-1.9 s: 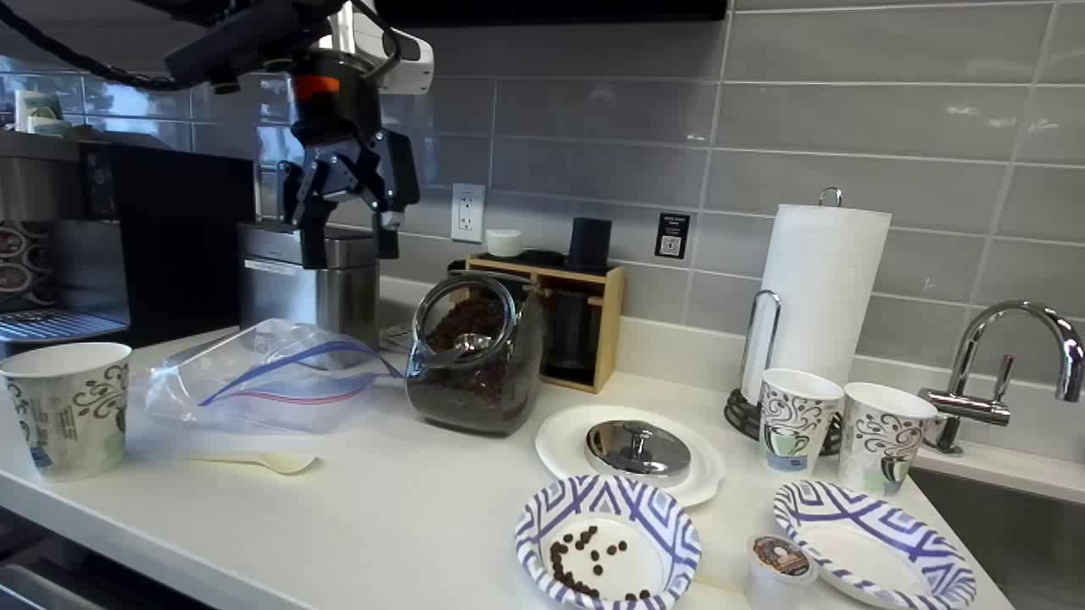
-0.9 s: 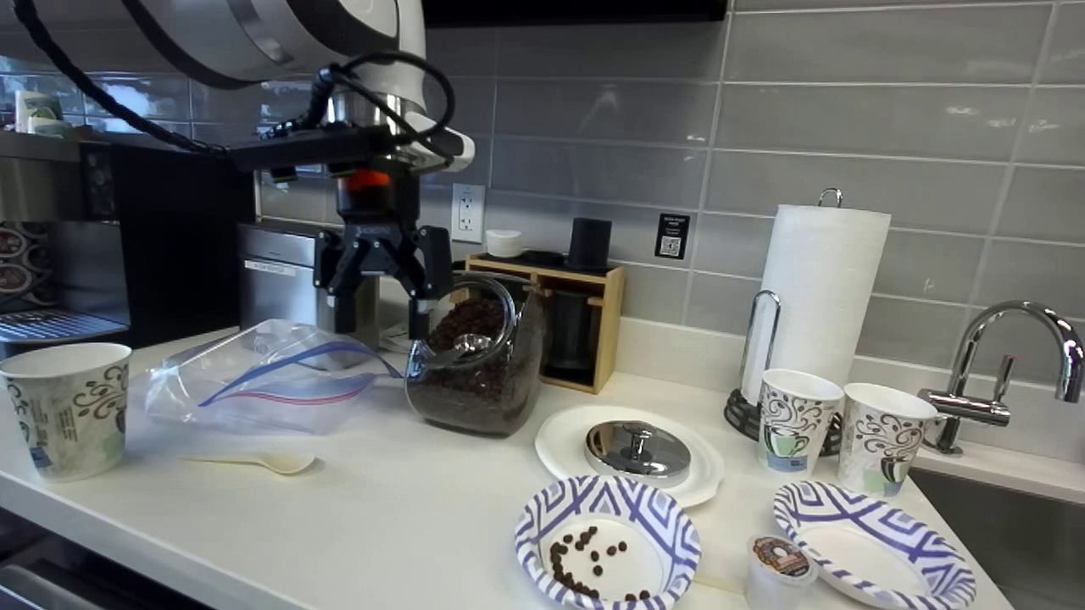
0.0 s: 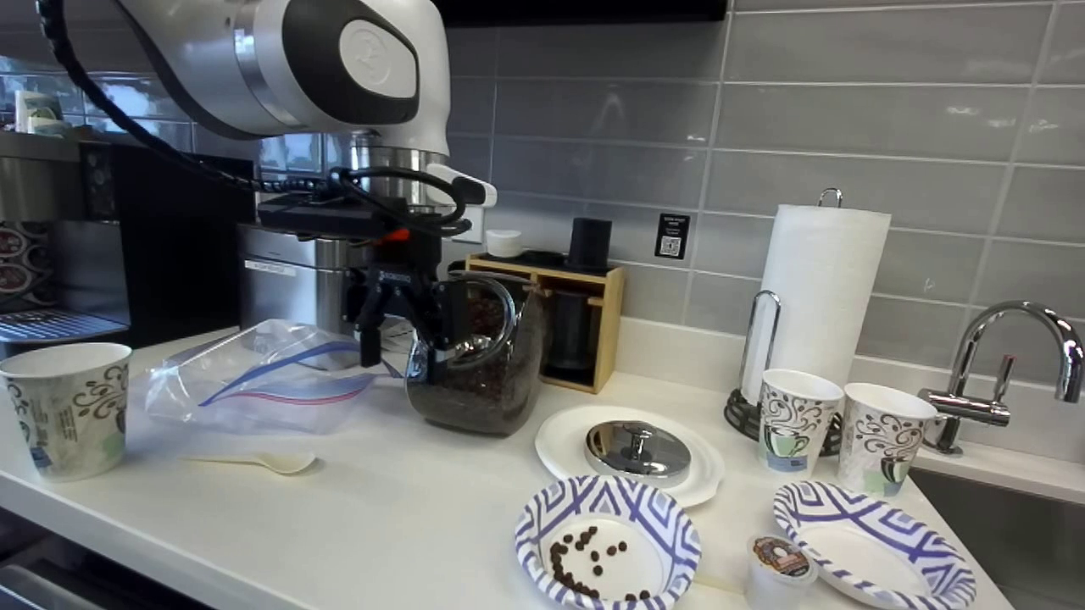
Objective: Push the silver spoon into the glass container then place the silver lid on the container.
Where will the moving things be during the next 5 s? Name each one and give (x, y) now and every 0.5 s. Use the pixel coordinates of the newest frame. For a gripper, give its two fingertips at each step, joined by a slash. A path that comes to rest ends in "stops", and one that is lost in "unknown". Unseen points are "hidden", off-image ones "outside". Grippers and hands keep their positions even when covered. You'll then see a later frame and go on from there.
silver spoon: (453, 352) (453, 352) (453, 352) (453, 352) (453, 352) (453, 352) (458, 351) (465, 345) (474, 335) stops
gripper: (436, 381)/(374, 364) (453, 386)/(389, 371) (465, 383)/(398, 368) (462, 382)/(419, 372) (474, 374)/(413, 362) (460, 378)/(436, 373) (464, 376)/(441, 372) (466, 371)/(442, 367) (479, 341)/(455, 338) stops

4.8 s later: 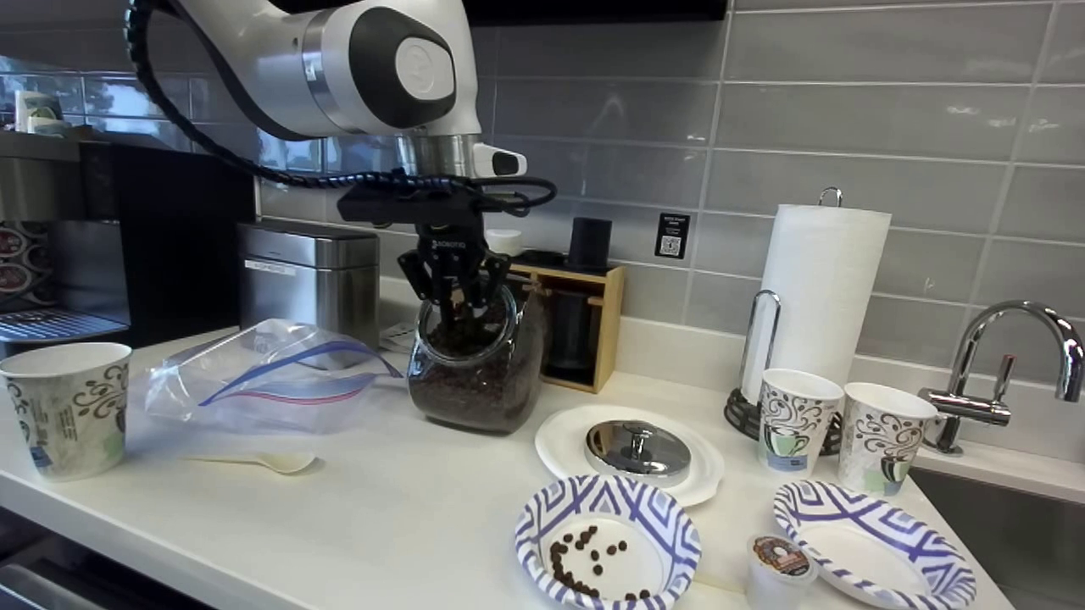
gripper: (475, 332)/(453, 330) (477, 334)/(455, 332) (492, 330)/(443, 326) (481, 339)/(436, 335) (465, 334)/(449, 333) (481, 333)/(427, 324) (560, 357)/(497, 335) (609, 370)/(556, 343) (660, 396)/(608, 367) (673, 409)/(622, 380) (665, 406)/(616, 376)

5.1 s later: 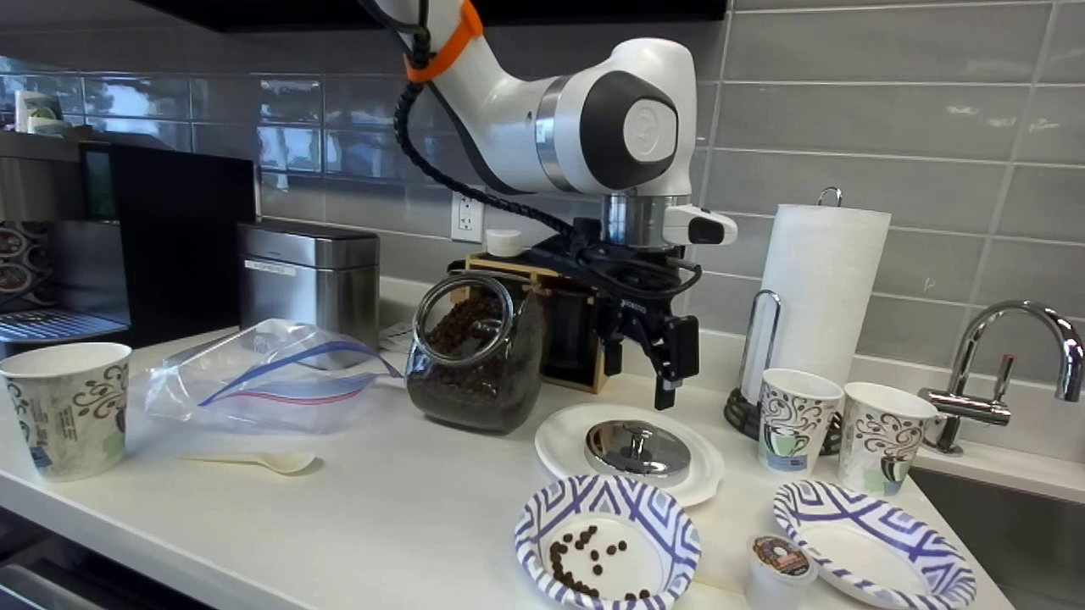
round silver lid: (637, 451) (637, 451) (637, 451) (637, 451) (638, 450) (638, 448) (639, 446) (631, 422) (618, 384) (602, 349) (579, 328)
gripper: (664, 407)/(615, 376) (665, 419)/(617, 389) (667, 429)/(617, 400) (664, 438)/(615, 409) (664, 441)/(616, 413) (657, 444)/(623, 424) (655, 443)/(630, 428) (665, 403)/(636, 391) (650, 361)/(618, 352) (617, 332)/(585, 324) (600, 320)/(566, 314)

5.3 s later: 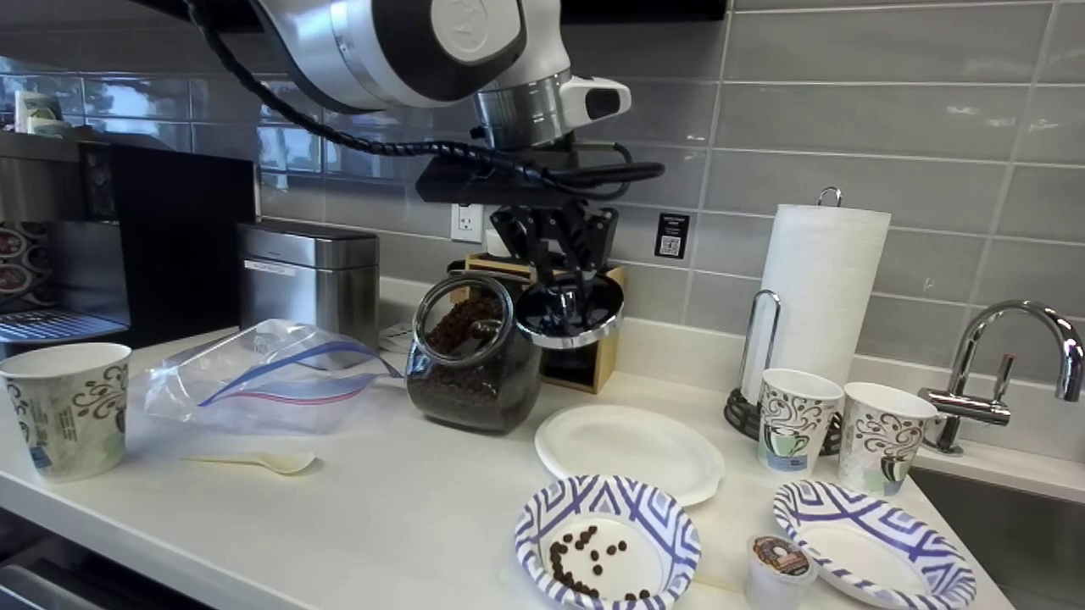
round silver lid: (570, 310) (544, 266) (521, 268) (498, 274) (475, 280) (468, 295) (463, 305) (464, 314) (474, 316) (483, 319) (485, 320)
gripper: (583, 292)/(551, 287) (559, 246)/(524, 244) (522, 245)/(488, 242) (509, 247)/(477, 245) (487, 262)/(456, 258) (478, 279)/(448, 274) (474, 288)/(444, 283) (472, 295)/(443, 290) (475, 303)/(446, 298) (491, 308)/(461, 303) (505, 318)/(454, 308)

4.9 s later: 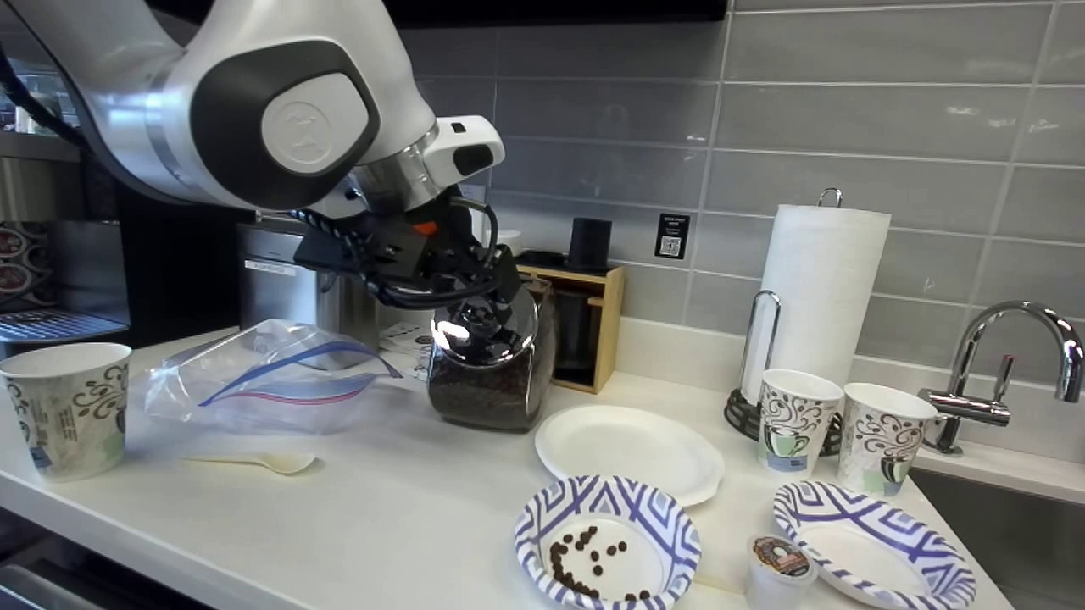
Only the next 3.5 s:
gripper: (503, 316)/(456, 307) (507, 321)/(448, 309) (477, 304)/(420, 288) (521, 301)/(457, 288) (509, 275)/(440, 263) (500, 260)/(425, 249) (495, 233)/(414, 226) (496, 220)/(414, 215)

